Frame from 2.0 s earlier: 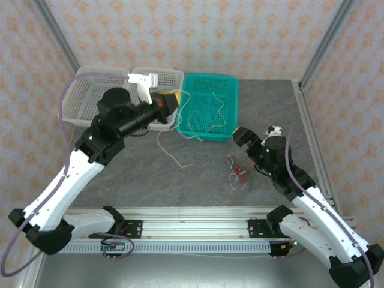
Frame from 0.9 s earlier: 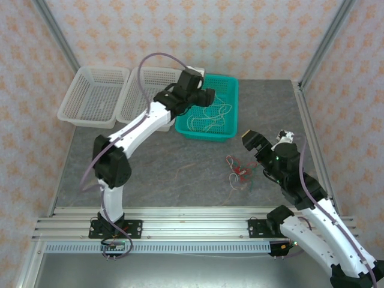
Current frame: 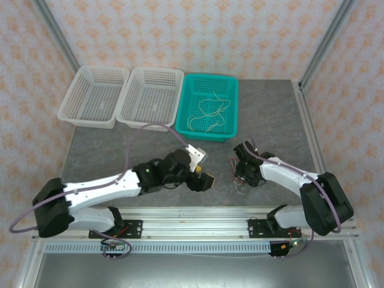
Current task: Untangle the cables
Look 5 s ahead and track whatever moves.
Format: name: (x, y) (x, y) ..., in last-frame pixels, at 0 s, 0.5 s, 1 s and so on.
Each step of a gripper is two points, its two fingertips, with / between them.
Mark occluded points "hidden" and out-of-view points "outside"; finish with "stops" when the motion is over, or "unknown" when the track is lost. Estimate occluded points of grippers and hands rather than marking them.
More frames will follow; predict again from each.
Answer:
white cable: (237, 177) (234, 174) (229, 169) (224, 164) (223, 160) (220, 159) (203, 153) (194, 153) (184, 153) (176, 151) (166, 149)
green cable: (242, 179) (237, 178) (232, 171) (227, 165) (229, 163) (237, 167) (235, 172) (231, 170) (227, 168) (233, 172) (247, 177)
green cable: (241, 174) (237, 172) (233, 167) (229, 162) (228, 160) hidden (238, 170) (234, 168) (230, 166) (228, 165) hidden
red cable: (239, 173) (236, 170) (232, 165) (228, 159) (230, 157) (238, 164) (238, 171) (232, 171) (226, 171) (233, 172) (249, 172)
robot's left gripper: (201, 169)/(213, 178) (206, 177)/(218, 182) (200, 170)/(211, 174) (206, 174)/(213, 177) (218, 168)/(219, 169) (205, 156)/(205, 156) (165, 133)/(165, 133) (143, 125)/(143, 125) (141, 121)/(141, 121) (141, 127)/(141, 127) (107, 128)/(107, 128)
robot's right gripper: (240, 175)/(246, 178) (235, 171)/(239, 176) (225, 163)/(226, 165) (223, 163)/(224, 164) (225, 159)/(225, 161) (238, 165)/(240, 168) (247, 170)/(252, 175) (250, 169)/(258, 178) (245, 158)/(259, 166) (229, 171)/(238, 171) (261, 174)/(261, 174)

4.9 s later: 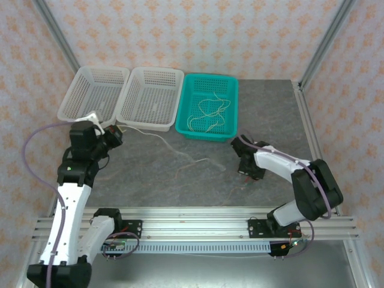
white cable: (173, 148) (147, 153) (142, 133) (170, 77) (193, 40) (199, 76) (205, 112) stops
green cable: (247, 178) (247, 175) (247, 173) (247, 172) (247, 172) (247, 172) (247, 172) (247, 172) (238, 166) (229, 160) (223, 158)
green cable: hidden hidden (253, 164) (253, 164) (253, 164) (253, 164) (253, 164) (253, 164) (242, 159) (232, 153) (227, 151)
red cable: (248, 173) (250, 169) (251, 167) (251, 167) (251, 167) (251, 167) (251, 167) (251, 167) (241, 160) (231, 154) (225, 152)
robot's left gripper: (118, 129)/(119, 129) (115, 128)/(115, 128) (137, 116)/(137, 116) (147, 49)/(147, 49) (193, 26)/(193, 26) (206, 90)/(206, 90) (194, 90)/(215, 92) (175, 89)/(197, 99) (177, 147)/(194, 156) (182, 170)/(196, 178) (207, 168)/(215, 178)
robot's right gripper: (253, 173)/(253, 173) (256, 171)/(258, 173) (243, 136)/(257, 145) (244, 136)/(258, 146) (245, 139)/(259, 149) (246, 140)/(259, 150) (247, 140)/(260, 150) (251, 153)/(265, 163) (243, 169)/(246, 171) (229, 165)/(229, 165) (224, 166)/(224, 166)

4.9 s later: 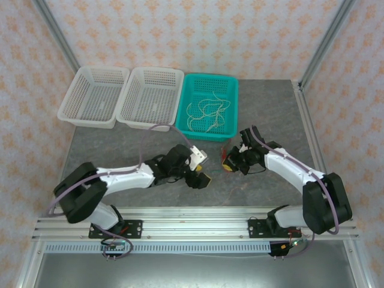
green cable: (223, 158) (223, 158) (225, 169) (215, 166) (207, 163) (207, 163) (188, 159) (179, 155) (173, 152) (170, 152) (180, 161)
green cable: (227, 151) (227, 151) (238, 166) (226, 159) (216, 153) (214, 154) (211, 152) (198, 150) (183, 147) (174, 146) (185, 149)
red cable: (225, 152) (227, 151) (237, 166) (225, 164) (214, 163) (212, 163) (209, 158) (193, 153) (173, 147) (160, 143) (177, 145)
robot's left gripper: (201, 169)/(210, 179) (222, 170)/(222, 170) (208, 174)/(208, 175) (194, 175)/(195, 175) (192, 173)/(192, 174) (193, 175)/(193, 175) (170, 162)/(170, 162) (146, 153)/(147, 153) (130, 148)/(130, 148) (168, 154)/(169, 154) (184, 165)/(184, 165)
robot's right gripper: (224, 166)/(224, 166) (225, 164)/(226, 164) (246, 173)/(246, 173) (247, 161)/(256, 168) (222, 164)/(234, 156) (209, 173)/(211, 160) (199, 161)/(201, 156) (206, 160)/(208, 156) (236, 165)/(239, 161) (208, 152)/(218, 145) (220, 155)/(231, 152)

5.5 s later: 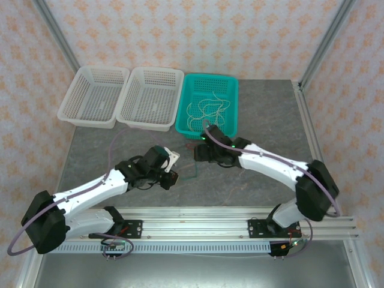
green cable: (191, 170) (183, 169) (175, 168) (170, 160) (179, 157) (185, 162) (172, 156) (174, 152) (165, 125) (148, 90) (150, 96)
green cable: (196, 152) (188, 156) (187, 158) (192, 154) (211, 156) (241, 167) (254, 167) stops
red cable: (193, 148) (188, 153) (190, 161) (194, 159) (211, 161) (238, 169) (247, 173) stops
robot's left gripper: (176, 178)/(176, 178) (166, 176)/(166, 176) (158, 178)/(158, 178) (127, 158)/(128, 158) (134, 154)/(135, 154) (146, 156)/(147, 156) (135, 159)/(136, 158) (149, 147)/(149, 147) (138, 99)/(138, 99) (132, 72)/(133, 72) (142, 91)/(142, 91)
robot's right gripper: (199, 154)/(213, 153) (194, 154)/(212, 151) (188, 152)/(197, 151) (183, 161)/(183, 161) (229, 157)/(229, 157) (256, 165)/(256, 166) (278, 170)/(278, 170) (273, 164)/(273, 165) stops

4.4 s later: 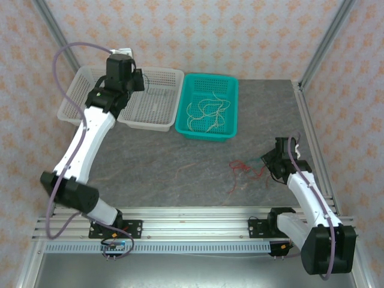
green cable: (148, 89) (150, 95) (152, 101) stops
green cable: (253, 164) (254, 165) (254, 167) (254, 166) (235, 169) (224, 169) (217, 168) (210, 165) (202, 154) (198, 148) (198, 149)
red cable: (245, 172) (245, 172) (245, 173) (244, 173) (227, 180) (218, 182) (212, 181) (205, 179) (191, 168) (184, 164) (188, 166)
robot's left gripper: (131, 73)/(131, 73) (140, 84)/(140, 84) (144, 101)/(155, 102) (128, 66)/(152, 66) (160, 122)/(178, 123) (182, 154)/(196, 156) (206, 152)/(215, 149) (218, 150)/(218, 150) (201, 136)/(201, 136) (185, 130)/(185, 130) (186, 130)/(186, 130)
robot's right gripper: (270, 161)/(270, 161) (271, 162)/(271, 162) (271, 162)/(271, 163) (271, 163)/(271, 163) (249, 162)/(249, 162) (229, 164)/(229, 164) (224, 157)/(225, 157) (223, 158)/(224, 158) (232, 146)/(235, 148) (250, 156)/(258, 161) (208, 155)/(219, 154)

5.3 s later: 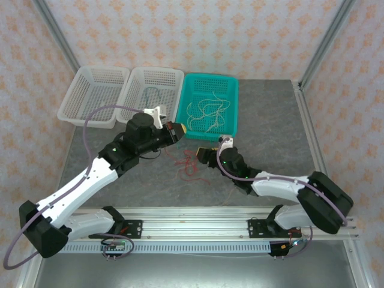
green cable: (195, 146) (177, 145) (165, 132) (152, 101) (153, 94) (154, 101) stops
robot's left gripper: (185, 128)/(185, 128) (163, 113)/(163, 113) (150, 111)/(150, 111) (138, 76)/(138, 76) (145, 87)/(157, 79) (126, 85)/(144, 79) (149, 156)/(162, 149) (171, 165)/(177, 156) (178, 164)/(183, 153) (181, 159)/(181, 159) (182, 137)/(182, 137)
robot's right gripper: (200, 149)/(212, 149) (224, 154)/(226, 155) (237, 146)/(246, 150) (236, 149)/(247, 152) (233, 147)/(244, 150) (228, 150)/(240, 153) (223, 152)/(235, 155) (223, 152)/(235, 156) (226, 150)/(238, 154) (228, 150)/(240, 155) (189, 162)/(203, 155)

